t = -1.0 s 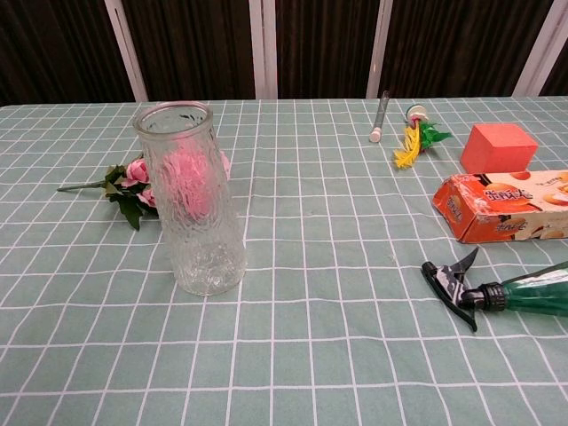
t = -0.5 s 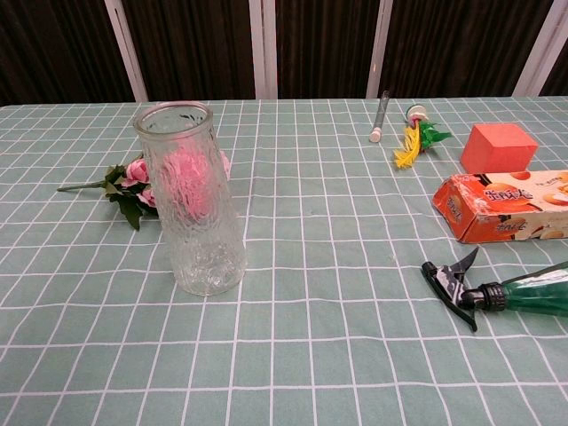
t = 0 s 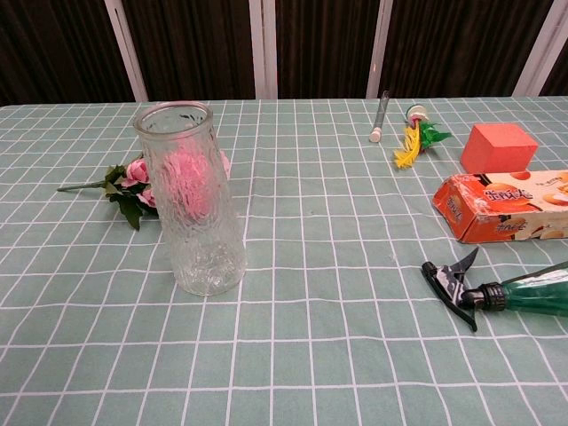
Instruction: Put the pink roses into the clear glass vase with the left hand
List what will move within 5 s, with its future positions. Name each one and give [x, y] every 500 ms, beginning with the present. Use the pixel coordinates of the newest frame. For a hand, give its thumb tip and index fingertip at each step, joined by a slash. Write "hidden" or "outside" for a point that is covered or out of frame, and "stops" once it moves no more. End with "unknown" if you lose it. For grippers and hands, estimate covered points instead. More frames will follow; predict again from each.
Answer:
pink rose bouquet: [158, 183] [158, 183] [158, 183] [158, 183] [158, 183] [157, 185] [146, 146] [67, 51] [53, 18] [133, 15] [146, 20]
left robot hand: outside outside [69, 183]/[95, 111] [145, 214]/[179, 144] [160, 214]/[191, 155] [161, 214]/[181, 168] [149, 171]/[165, 123] [111, 105]/[115, 37] outside outside outside

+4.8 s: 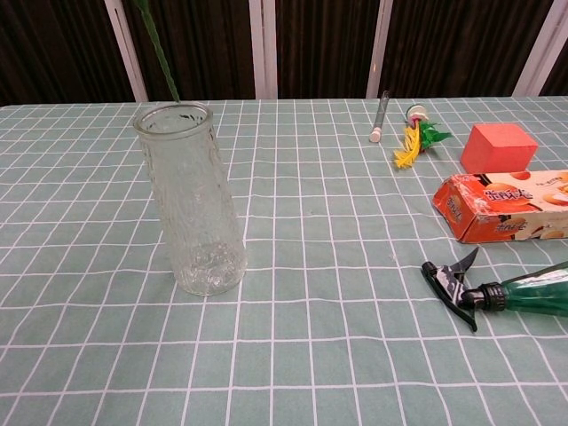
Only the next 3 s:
pink rose bouquet: [146, 18] [146, 22] [160, 60] [184, 71] stops
left robot hand: outside outside [176, 21]/[151, 18] [161, 64]/[138, 22] [54, 21]/[22, 2] outside outside

